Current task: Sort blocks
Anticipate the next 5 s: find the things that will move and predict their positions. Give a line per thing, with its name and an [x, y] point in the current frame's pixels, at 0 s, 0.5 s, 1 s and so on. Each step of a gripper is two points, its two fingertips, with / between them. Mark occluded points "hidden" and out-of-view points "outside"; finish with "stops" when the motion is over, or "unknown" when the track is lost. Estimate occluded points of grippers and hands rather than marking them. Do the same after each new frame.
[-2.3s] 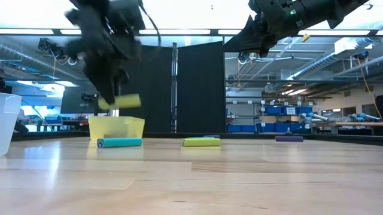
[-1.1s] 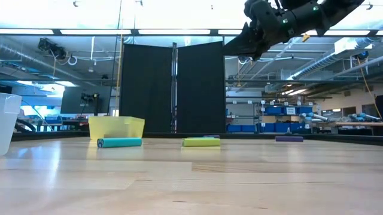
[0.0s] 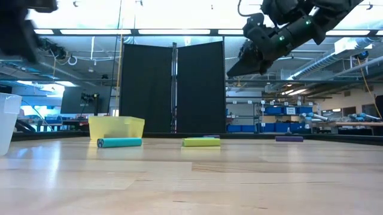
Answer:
purple block: [289, 139] [289, 139] [289, 139] [289, 139] [291, 139] [289, 135] [274, 125] [217, 94] [204, 49] stops
robot's left gripper: [35, 63]/[35, 62] [118, 54]/[118, 54] [141, 61]/[141, 61] [146, 72]/[146, 71] [146, 69]/[146, 69] [149, 68]/[149, 68] [156, 64]/[156, 64] [169, 61]/[169, 60] [182, 55]/[183, 46] [202, 52]/[206, 40] [210, 48]/[212, 43]
robot's right gripper: [227, 74]/[227, 75] [235, 88]/[236, 89] [270, 117]/[272, 116] [282, 132]/[283, 130] [280, 141]/[281, 139] [285, 141]/[286, 140] [263, 124]/[263, 125] [211, 82]/[211, 85] [204, 34]/[203, 39] [204, 29]/[203, 35] [204, 27]/[203, 33]

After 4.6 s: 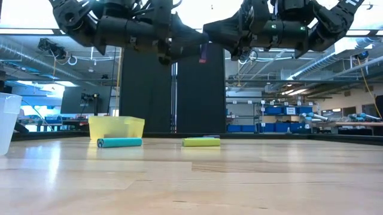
purple block: [204, 46] [205, 47] [147, 57] [123, 99] [117, 129] [115, 136] stops
robot's left gripper: [205, 51]/[209, 40] [208, 50]/[211, 45] [152, 61]/[154, 60] [118, 104]/[120, 104] [120, 126]/[123, 127] [120, 119]/[125, 120] [121, 93]/[123, 90] [111, 118]/[115, 116] [115, 141]/[120, 141] [121, 136]/[126, 133] [119, 145]/[123, 147]
robot's right gripper: [204, 29]/[203, 34] [204, 28]/[203, 34] [203, 44]/[204, 54] [204, 50]/[205, 58] [205, 54]/[205, 61] [205, 54]/[205, 61] [206, 61]/[207, 68] stops

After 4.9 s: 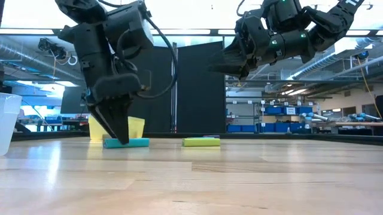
teal block: [126, 143] [127, 142] [152, 100] [177, 58] [191, 32] hidden hidden hidden hidden hidden hidden
robot's left gripper: [120, 143]/[125, 143] [120, 145]/[120, 147] [156, 105]/[155, 101] [181, 50]/[178, 39] [188, 41]/[186, 32] [193, 50]/[192, 47] [194, 50]/[194, 49] [189, 44]/[189, 44] [190, 47]/[190, 46] [187, 57]/[187, 56] [170, 60]/[169, 60]
robot's right gripper: [207, 62]/[207, 69] [209, 67]/[209, 74] [210, 57]/[207, 63] [204, 33]/[198, 38] [203, 31]/[200, 33] [237, 13]/[234, 17] outside outside outside outside [266, 60]/[260, 69]

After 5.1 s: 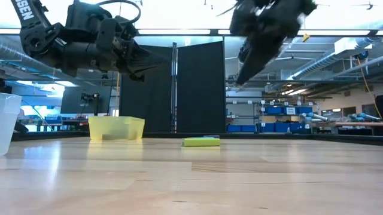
yellow-green block: [201, 142] [201, 142] [201, 142] [198, 124] [197, 83] [196, 82] [196, 81] [195, 80] [190, 81] [184, 86] [181, 85]
robot's left gripper: [168, 61]/[168, 60] [168, 62]/[168, 62] [168, 63]/[168, 63] [170, 60]/[170, 60] [169, 75]/[169, 68] [173, 83]/[176, 66] [173, 86]/[176, 69] [172, 87]/[176, 71] [173, 85]/[177, 68] [170, 95]/[176, 80] [173, 91]/[176, 82]
robot's right gripper: [247, 74]/[243, 81] [215, 123]/[212, 125] [212, 142]/[209, 142] [212, 134]/[210, 134] [210, 89]/[210, 88] [209, 87]/[209, 85] [209, 87]/[209, 85] [209, 87]/[208, 85] [205, 86]/[205, 84] [192, 92]/[193, 90] [191, 90]/[192, 88]

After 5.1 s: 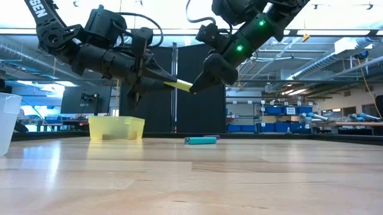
yellow-green block: [181, 85] [179, 73] [164, 68] [106, 29] [51, 15] hidden hidden hidden hidden hidden hidden
robot's left gripper: [174, 88]/[176, 83] [176, 72]/[176, 69] [162, 69]/[162, 66] [106, 32]/[104, 27] outside outside outside outside outside [91, 99]/[91, 99] [148, 80]/[148, 80]
robot's right gripper: [191, 91]/[192, 88] [195, 87]/[198, 81] [208, 85]/[210, 80] [213, 88]/[214, 83] [215, 90]/[216, 85] [215, 90]/[215, 85] [214, 89]/[214, 84] [214, 89]/[214, 84] [224, 98]/[221, 95] [221, 100]/[222, 100] [211, 108]/[215, 110]

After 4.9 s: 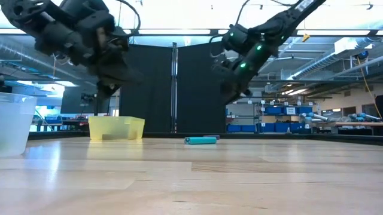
purple block: [211, 137] [211, 137] [216, 137] [221, 138] [226, 138] [231, 138] [231, 138] [233, 139] stops
robot's left gripper: [140, 84]/[140, 84] [152, 77]/[152, 77] stops
robot's right gripper: [216, 106]/[219, 107] [206, 121]/[216, 125] [207, 134]/[219, 135] [234, 121]/[242, 119] [240, 125]/[235, 122] [233, 124]/[225, 121] [236, 135]/[228, 133] [243, 137]/[237, 136] [249, 143]/[244, 142] [245, 139]/[241, 137] [242, 142]/[239, 140]

